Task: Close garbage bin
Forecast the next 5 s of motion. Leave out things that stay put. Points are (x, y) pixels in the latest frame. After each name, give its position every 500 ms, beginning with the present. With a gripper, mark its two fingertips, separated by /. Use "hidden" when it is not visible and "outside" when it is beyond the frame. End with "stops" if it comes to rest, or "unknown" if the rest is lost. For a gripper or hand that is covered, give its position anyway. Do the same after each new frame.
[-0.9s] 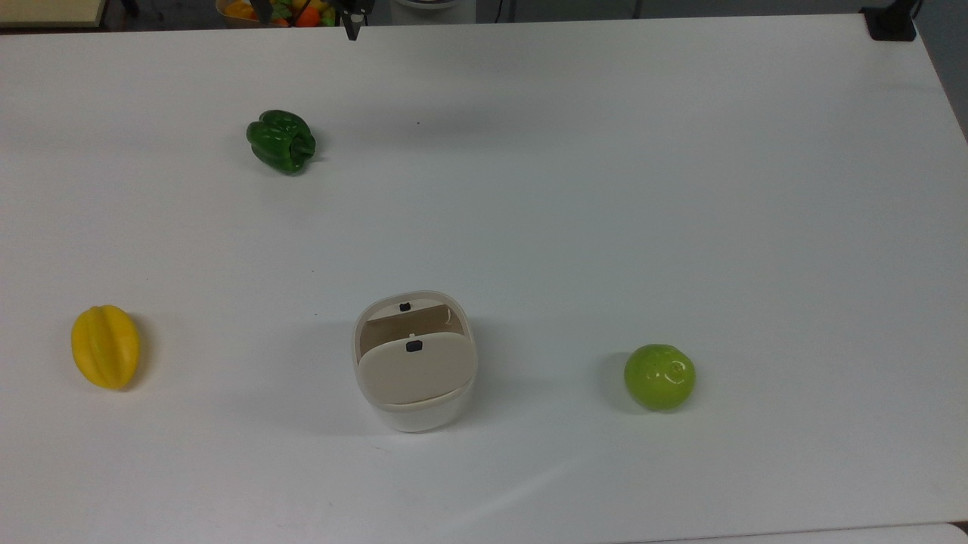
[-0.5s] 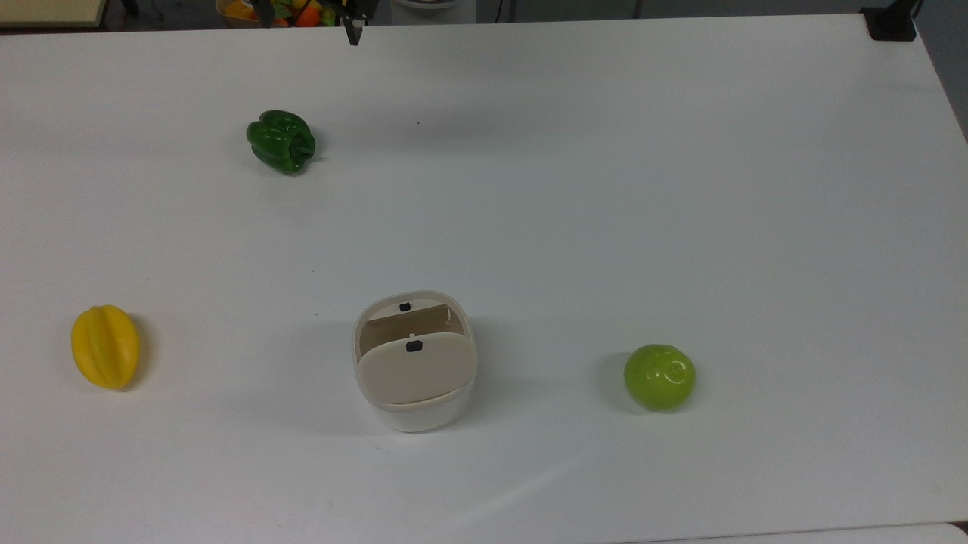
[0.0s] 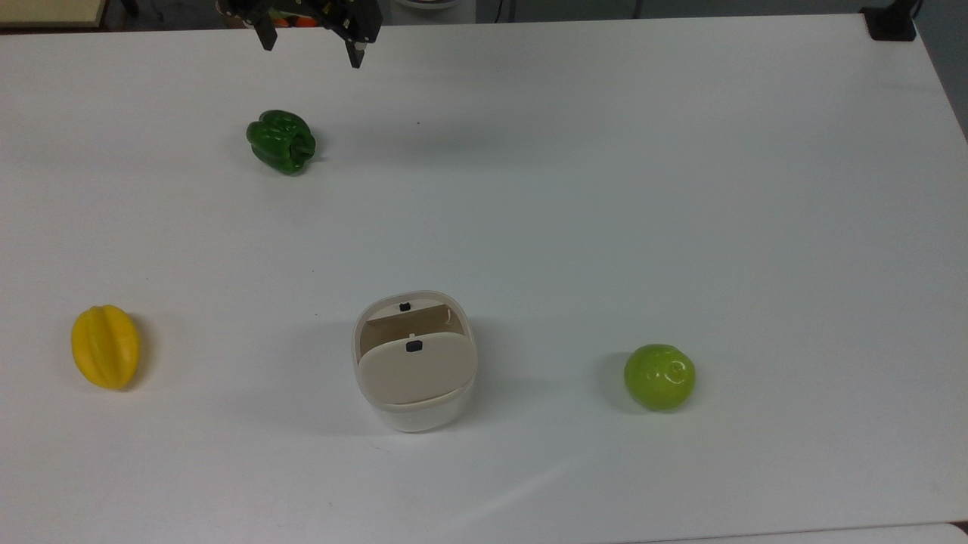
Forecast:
white garbage bin lid: (416, 369) (416, 369) (416, 369) (416, 369) (416, 369) (416, 369) (416, 368) (416, 365) (415, 357) (414, 350) (414, 348)
gripper: (277, 47)/(356, 63) (297, 79)/(336, 85) (314, 117)/(315, 117) (313, 182)/(314, 182) (361, 274)/(362, 274) (395, 329)/(396, 329) (401, 343)/(402, 343) (404, 351)/(405, 351) (402, 353)/(403, 353) (411, 336)/(411, 336) (415, 324)/(415, 324)

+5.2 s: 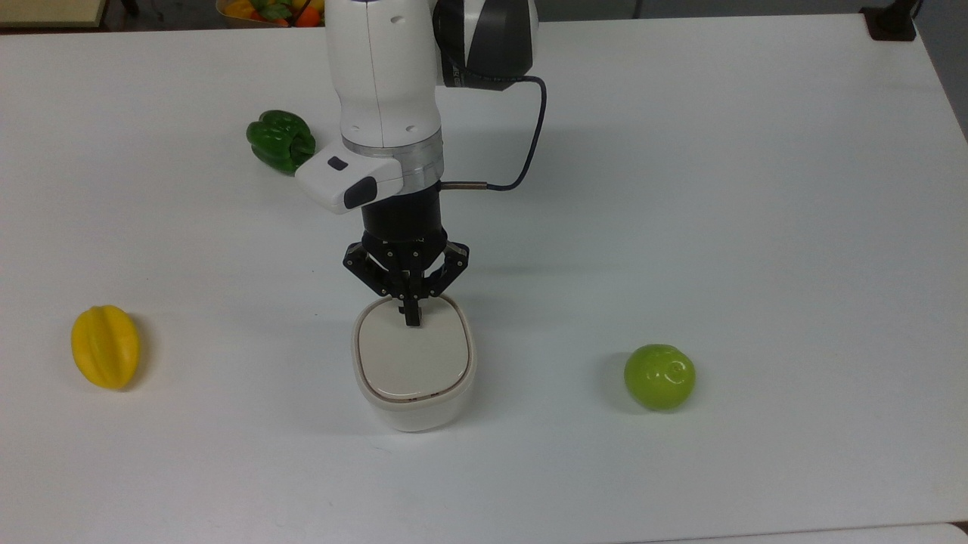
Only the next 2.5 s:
gripper: (415, 323)/(416, 323) (415, 323)/(416, 323) (414, 311)/(415, 311) (409, 175)/(423, 177) (350, 61)/(424, 76) (318, 50)/(396, 69)

